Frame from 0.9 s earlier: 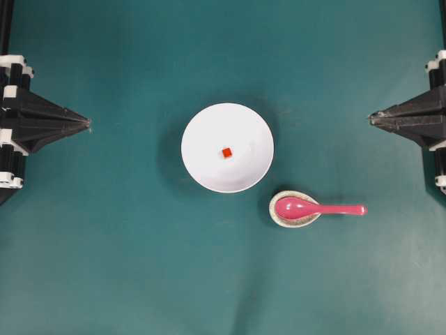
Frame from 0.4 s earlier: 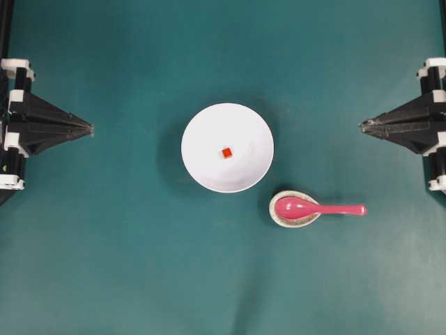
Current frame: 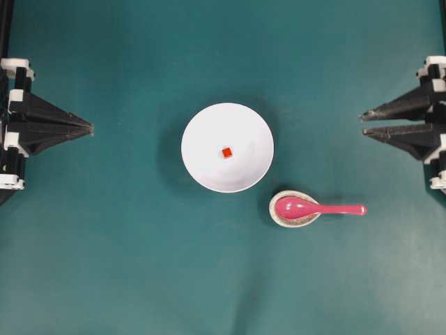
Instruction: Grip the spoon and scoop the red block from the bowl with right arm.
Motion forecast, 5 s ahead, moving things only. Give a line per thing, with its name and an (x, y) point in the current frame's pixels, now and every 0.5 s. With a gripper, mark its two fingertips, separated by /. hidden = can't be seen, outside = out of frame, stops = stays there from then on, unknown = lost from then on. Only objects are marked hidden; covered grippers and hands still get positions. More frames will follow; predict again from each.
pink spoon: (316, 209) (316, 209) (316, 209) (314, 209) (314, 209) (311, 210) (288, 184) (266, 165) (253, 166) (244, 147) (234, 143)
small red block: (227, 152) (227, 152) (227, 152) (227, 152) (227, 152) (227, 152) (227, 152) (227, 152) (227, 152) (219, 140) (213, 139)
robot's right gripper: (372, 148)/(367, 107) (361, 194)/(352, 156) (345, 218)/(344, 184) (347, 225)/(346, 192) (348, 225)/(347, 192) (345, 221)/(344, 196) (330, 206)/(330, 180) (295, 165)/(299, 143) (274, 170)/(278, 149) (267, 156)/(272, 134) (252, 148)/(258, 126)

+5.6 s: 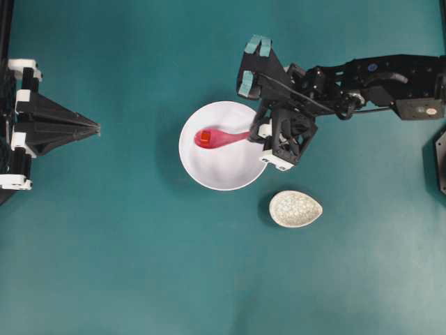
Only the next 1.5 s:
pink spoon: (223, 138) (243, 130) (243, 110) (243, 110)
small red block: (206, 137) (222, 126) (220, 106) (221, 107)
robot's right gripper: (247, 145)/(253, 122) (273, 142)/(278, 117) (281, 124)/(285, 96) (281, 124)/(285, 96)

